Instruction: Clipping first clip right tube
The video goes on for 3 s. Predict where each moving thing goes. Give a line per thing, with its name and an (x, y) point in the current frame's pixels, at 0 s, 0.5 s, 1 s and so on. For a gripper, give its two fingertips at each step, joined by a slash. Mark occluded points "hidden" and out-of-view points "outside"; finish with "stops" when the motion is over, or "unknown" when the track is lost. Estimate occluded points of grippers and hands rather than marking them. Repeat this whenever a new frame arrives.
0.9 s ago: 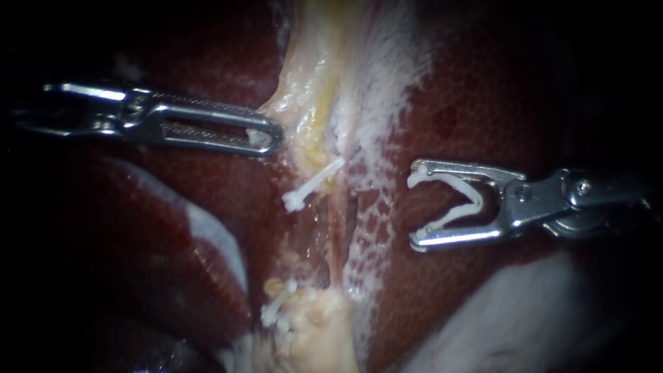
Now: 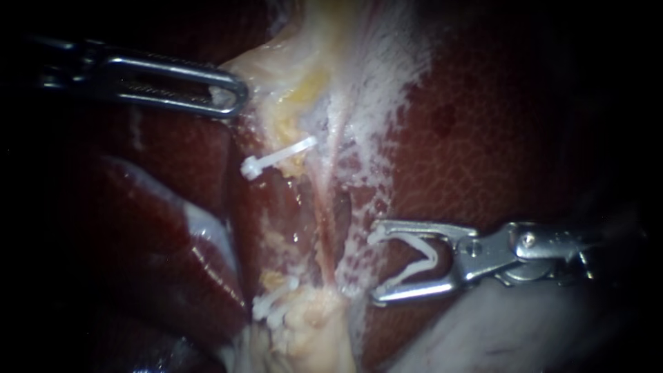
white surgical clip: (410, 258) (363, 263) (331, 269) (333, 283) (332, 292) (327, 289) (326, 282)
right gripper: (373, 226)/(373, 299) (329, 232)/(327, 302) (296, 243)/(295, 309) (297, 259)/(297, 321) (296, 273)/(297, 326) (293, 287)/(295, 305) (291, 278)/(292, 296)

